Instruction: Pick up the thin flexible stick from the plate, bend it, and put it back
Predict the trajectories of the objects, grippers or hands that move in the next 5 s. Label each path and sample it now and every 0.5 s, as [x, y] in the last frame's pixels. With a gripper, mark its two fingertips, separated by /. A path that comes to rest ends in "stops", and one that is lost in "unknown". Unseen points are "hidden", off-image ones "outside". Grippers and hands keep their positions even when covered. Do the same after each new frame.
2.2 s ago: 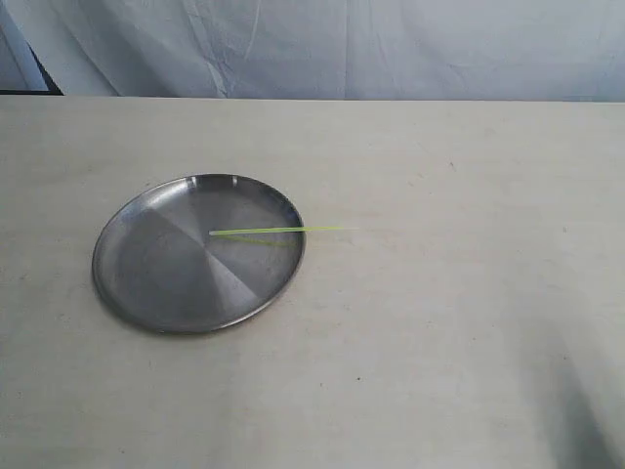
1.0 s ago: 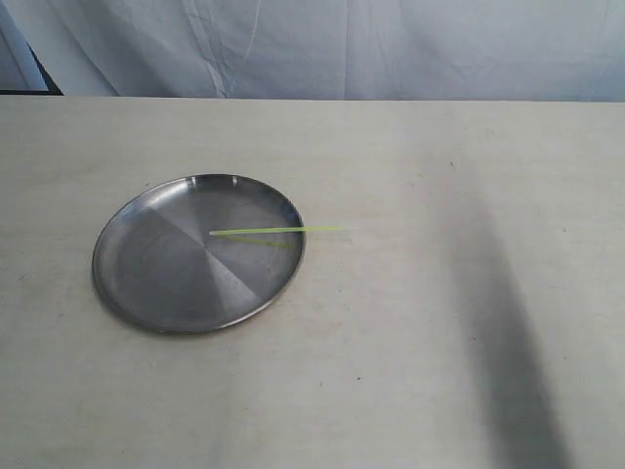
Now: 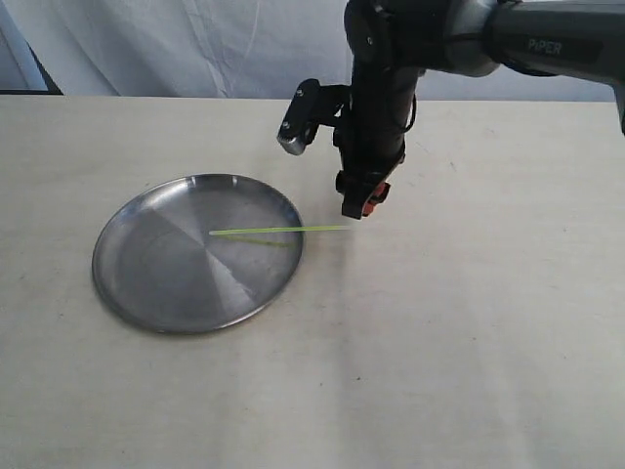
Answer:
thin green glow stick: [283, 230] [283, 230] [283, 230] [284, 224] [284, 219] [281, 209] [264, 201] [232, 226] [204, 241] [181, 228] [167, 222]
robot's left gripper: outside outside outside outside outside outside outside outside outside outside outside/[5, 100]
robot's right gripper: [358, 215]/[369, 179] [342, 238]/[351, 204] [317, 237]/[323, 200] [323, 243]/[327, 207] [318, 225]/[319, 220] [322, 225]/[322, 222] [293, 215]/[294, 213] [254, 246]/[256, 244] [229, 287]/[231, 286] [215, 262]/[217, 260] [195, 256]/[198, 255]

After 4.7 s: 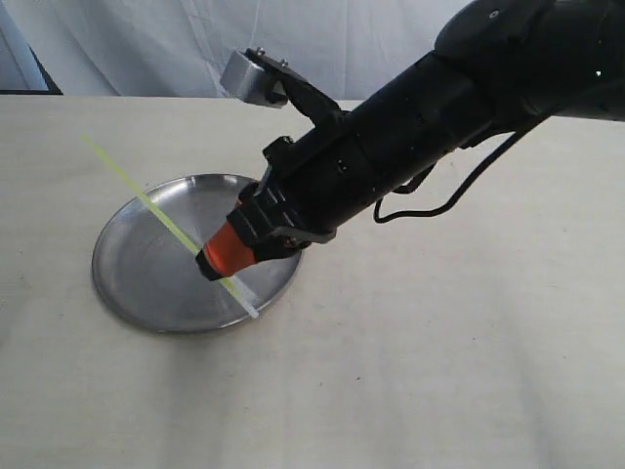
thin green glow stick: [171, 226] [165, 219] [158, 212] [117, 249] [114, 245] [120, 237] [130, 227] [152, 238] [161, 249] [163, 245] [181, 220]
robot's left gripper: outside [64, 162]/[78, 152] [134, 184]/[142, 146] [143, 171]/[144, 166] [142, 165]/[143, 164] [169, 189]/[170, 187] [173, 148]/[174, 147] [189, 159]/[190, 159] [183, 135]/[193, 130] [176, 140]/[177, 140] [191, 110]/[192, 109]
robot's right gripper: [202, 267]/[204, 266] [206, 260]/[209, 259] [199, 243]/[202, 242] [142, 307]/[146, 306] [149, 283]/[181, 271] [133, 284]/[182, 270] [108, 337]/[111, 336] [180, 332]/[183, 331] [180, 351]/[182, 350] [157, 361]/[160, 359] [196, 337]/[199, 335]

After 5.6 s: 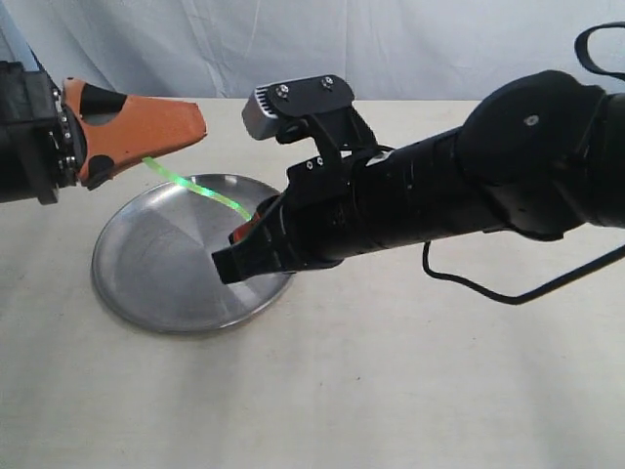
thin green glow stick: [202, 191] [194, 231] [199, 226] [186, 244] [209, 217] [194, 191] [219, 244] [227, 258] stops
robot's left gripper: [201, 118]/[201, 117] [183, 133]/[184, 133] [203, 121]/[204, 121] [202, 151]/[203, 151] [198, 141]/[203, 140] [168, 84]/[176, 83] outside outside outside outside outside
robot's right gripper: [240, 247]/[243, 246] [216, 312]/[218, 310] [229, 276]/[232, 274] [206, 335]/[209, 334] [238, 275]/[241, 274] [214, 232]/[216, 231] [226, 287]/[261, 266] [237, 106]/[238, 106] [397, 192]/[398, 190] [409, 231]/[410, 230] [409, 231]/[410, 230]

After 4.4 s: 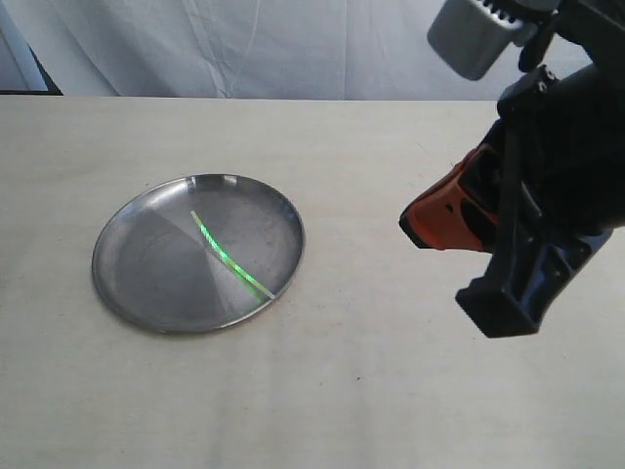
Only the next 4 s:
robot's right gripper: [409, 232]/[410, 231] [409, 231]/[410, 230] [408, 232]/[409, 231] [407, 231]/[408, 230] [403, 225]/[404, 224] [407, 219]/[408, 218] [623, 207]/outside outside outside

